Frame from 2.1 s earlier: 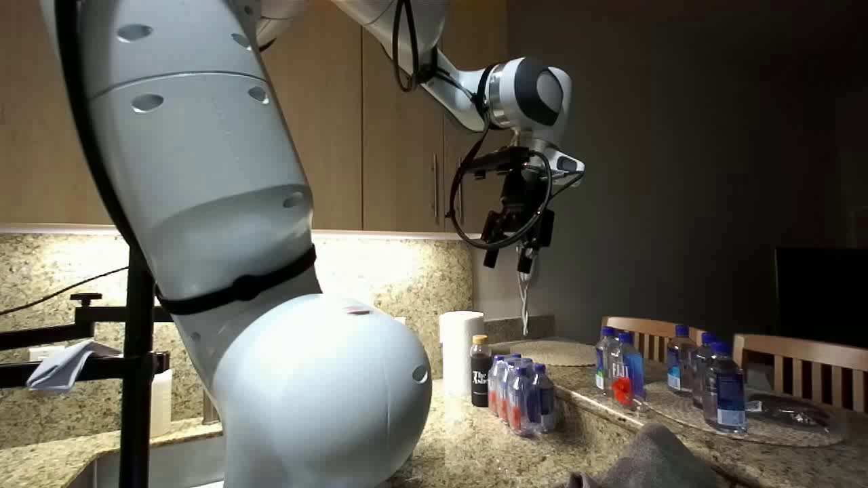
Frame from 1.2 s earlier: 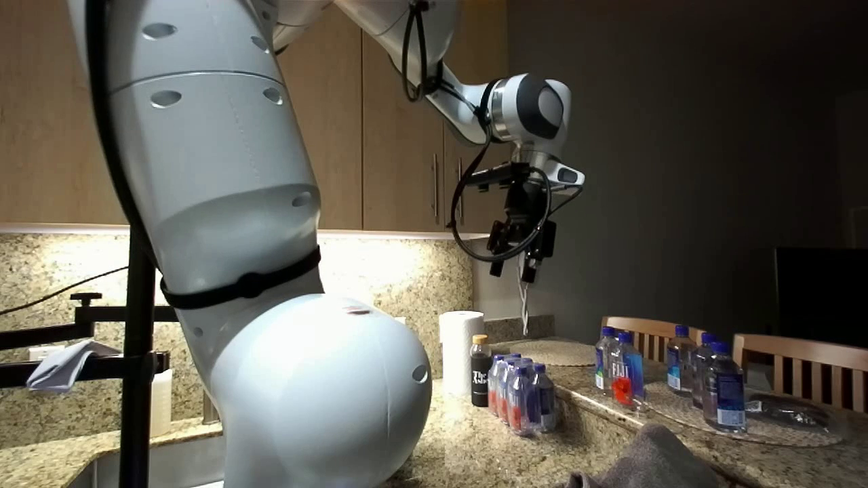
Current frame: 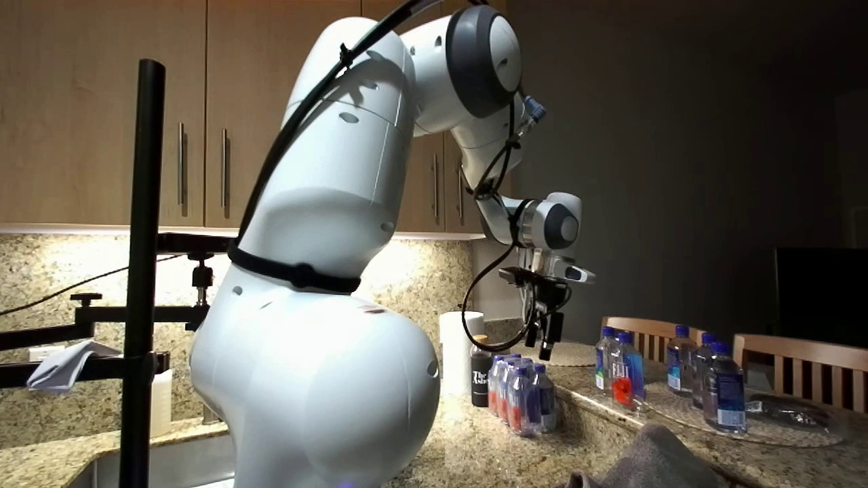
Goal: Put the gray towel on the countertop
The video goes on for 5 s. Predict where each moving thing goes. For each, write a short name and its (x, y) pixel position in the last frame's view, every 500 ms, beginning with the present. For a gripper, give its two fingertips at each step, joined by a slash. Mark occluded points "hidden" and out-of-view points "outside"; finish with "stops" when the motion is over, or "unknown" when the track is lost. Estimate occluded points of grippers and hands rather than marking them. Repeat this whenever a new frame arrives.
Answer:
gripper: (543, 359)/(530, 348) (578, 355)/(565, 344) (625, 344)/(606, 338) (680, 367)/(650, 362) (687, 366)/(655, 362) (694, 382)/(661, 376) (724, 412)/(687, 403) (753, 449)/(704, 434) (758, 486)/(704, 462) outside outside

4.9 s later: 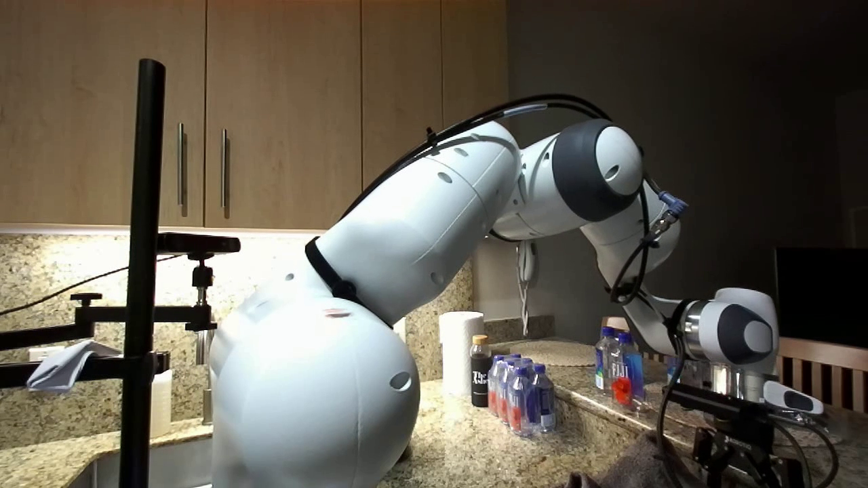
gray towel: (655, 469) (655, 469) (655, 469) (655, 469) (655, 469) (663, 465) (672, 454) (660, 435) (640, 412) (604, 399) (568, 394)
gripper: outside outside outside outside outside outside (712, 448)/(708, 446) (677, 402)/(674, 401) (643, 361)/(642, 360) (603, 333)/(602, 332) (565, 323)/(565, 322)

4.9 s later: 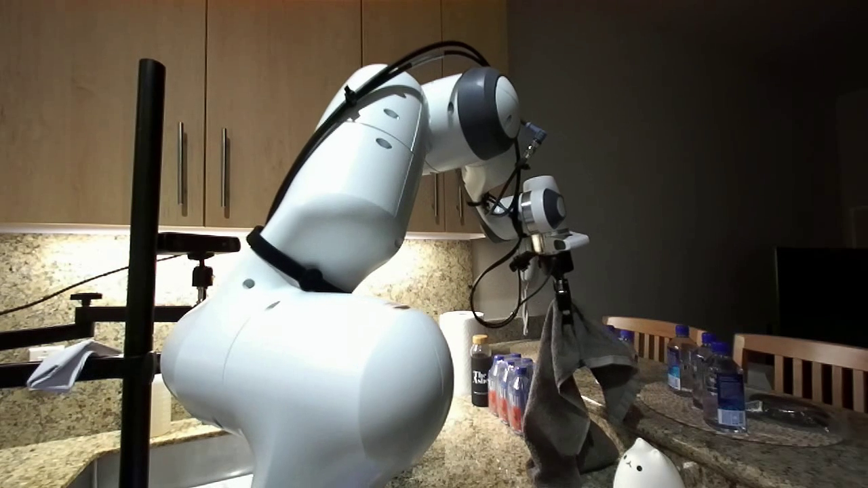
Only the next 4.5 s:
gray towel: (572, 393) (542, 401) (528, 423) (522, 432) (525, 440) (532, 449) stops
clear water bottle with red flower label: (623, 369) (628, 387) stops
gripper: (570, 323)/(570, 322) (534, 338)/(535, 336) (518, 367)/(519, 366) (512, 385)/(514, 384) (520, 394)/(523, 392) (533, 424)/(540, 418) (543, 421)/(544, 414) (529, 398)/(525, 392) (515, 364)/(505, 358) (522, 339)/(504, 333)

